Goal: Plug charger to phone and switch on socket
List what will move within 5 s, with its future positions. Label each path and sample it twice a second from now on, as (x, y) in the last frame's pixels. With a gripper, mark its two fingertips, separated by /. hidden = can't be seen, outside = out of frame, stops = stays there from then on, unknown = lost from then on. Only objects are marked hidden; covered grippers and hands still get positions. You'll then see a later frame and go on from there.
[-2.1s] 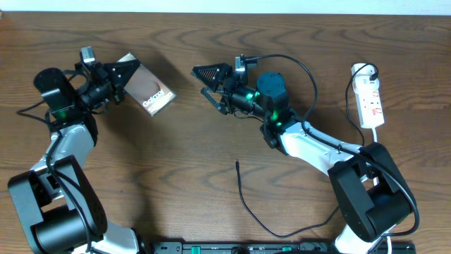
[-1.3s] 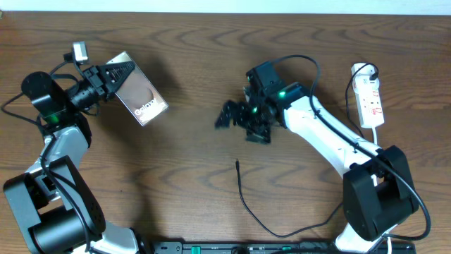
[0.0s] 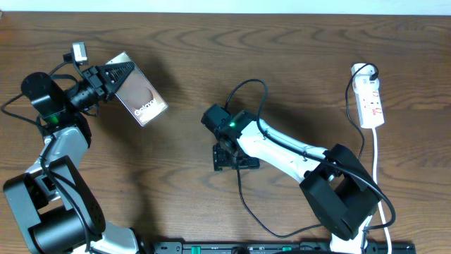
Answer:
Galaxy smartphone: (136, 89) (136, 89) (136, 89) (136, 89) (136, 89) (136, 89) (136, 89) (140, 92) (150, 95) (152, 92) (154, 89)
black charger cable: (335, 211) (335, 211) (335, 211) (335, 211) (335, 211) (334, 209) (325, 202) (317, 195) (308, 185) (306, 184) (303, 182)
robot's left gripper: (131, 65)/(131, 65) (131, 65)/(131, 65) (131, 66)/(131, 65) (131, 65)/(131, 65) (131, 65)/(131, 65) (131, 65)/(131, 65) (131, 65)/(131, 65) (141, 70)/(141, 69) (149, 72)/(149, 71) (154, 66)/(154, 66) (153, 64)/(153, 63)
robot's right gripper: (221, 166)/(245, 165) (225, 170)/(244, 170) (229, 174)/(241, 174) (230, 174)/(239, 174) (232, 172)/(238, 172) (234, 171)/(234, 171) (217, 152)/(217, 152) (197, 152)/(197, 152) (182, 140)/(182, 140) (181, 139)/(181, 139) (179, 135)/(179, 135)

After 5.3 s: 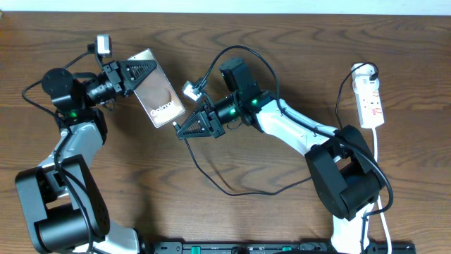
robot's right gripper: (178, 134)/(178, 134) (178, 134)/(178, 134) (178, 134)/(178, 134) (178, 134)/(178, 134) (178, 134)/(178, 134) (179, 131)/(179, 131) (180, 130)/(180, 130) (180, 129)/(180, 129) (179, 130)/(179, 130) (177, 129)/(177, 129) (176, 126)/(176, 126)

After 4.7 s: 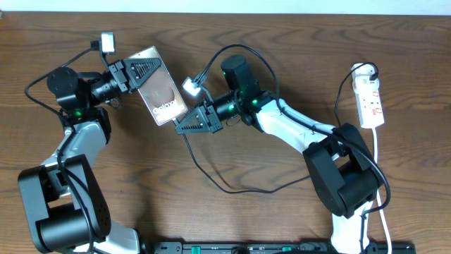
Galaxy smartphone: (156, 85) (155, 84) (155, 83) (155, 81) (155, 80) (155, 82) (151, 85) (146, 88) (151, 99) (159, 116) (167, 133)
black charger cable: (301, 179) (300, 179) (300, 178) (300, 177) (300, 177) (300, 177) (299, 176) (299, 174) (303, 175) (311, 182) (317, 187)
robot's left gripper: (159, 62)/(159, 62) (158, 61)/(158, 61) (157, 60)/(157, 60) (155, 58)/(156, 58) (155, 57)/(155, 57) (155, 57)/(155, 57) (149, 60)/(149, 60) (145, 62)/(145, 62) (149, 75)/(150, 75) (156, 99)/(156, 99) (161, 118)/(162, 117)
robot's right gripper: (177, 128)/(177, 128) (175, 125)/(175, 125) (175, 123)/(175, 123) (174, 120)/(174, 120) (176, 117)/(176, 117) (177, 115)/(177, 112) (178, 113)/(181, 102) (185, 108)/(189, 100) (196, 108)/(209, 106) (205, 104)/(229, 98) (204, 105)/(230, 98)

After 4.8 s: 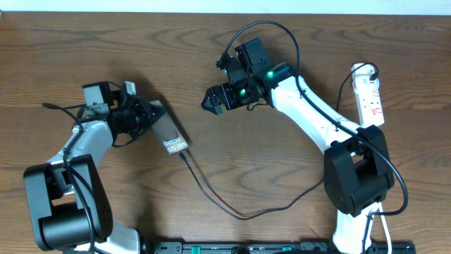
Galaxy smartphone: (166, 128) (169, 140) (169, 141) (168, 143) (167, 146) (164, 146) (174, 142) stops
robot's left gripper: (162, 111)/(162, 110) (164, 127)/(165, 126) (164, 127)/(165, 126) (163, 129)/(168, 124) (162, 132)/(169, 124) (156, 135)/(164, 126) (153, 136)/(163, 125) (147, 137)/(158, 126) (122, 119)/(146, 105) (136, 111)/(164, 100) (139, 106)/(166, 97)
robot's right gripper: (204, 105)/(229, 98) (205, 105)/(230, 98) (205, 105)/(230, 98) (205, 105)/(230, 98) (205, 105)/(231, 98) (205, 105)/(231, 98) (205, 105)/(231, 98) (205, 106)/(231, 98) (206, 107)/(231, 99) (227, 89)/(255, 82) (323, 76)/(358, 83)

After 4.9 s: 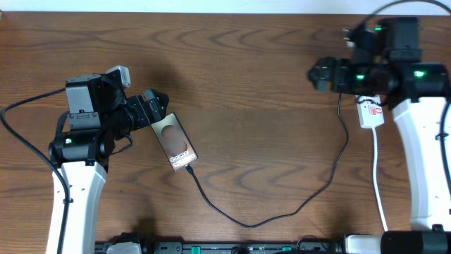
robot's right gripper: (311, 74)/(345, 80) (352, 81)/(388, 91) (360, 95)/(391, 105) (359, 90)/(389, 96) (351, 88)/(377, 93) stops

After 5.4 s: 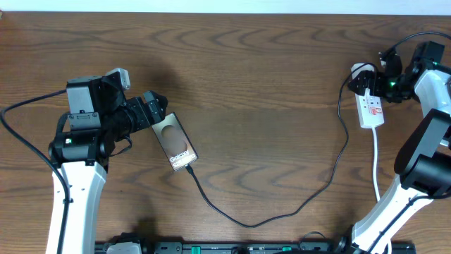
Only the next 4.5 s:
robot's right gripper: (349, 86)/(374, 91) (349, 86)/(373, 92) (348, 87)/(373, 93) (348, 86)/(373, 93) (351, 91)/(377, 100) (372, 94)/(405, 105) (388, 94)/(427, 106) (390, 96)/(431, 108) stops

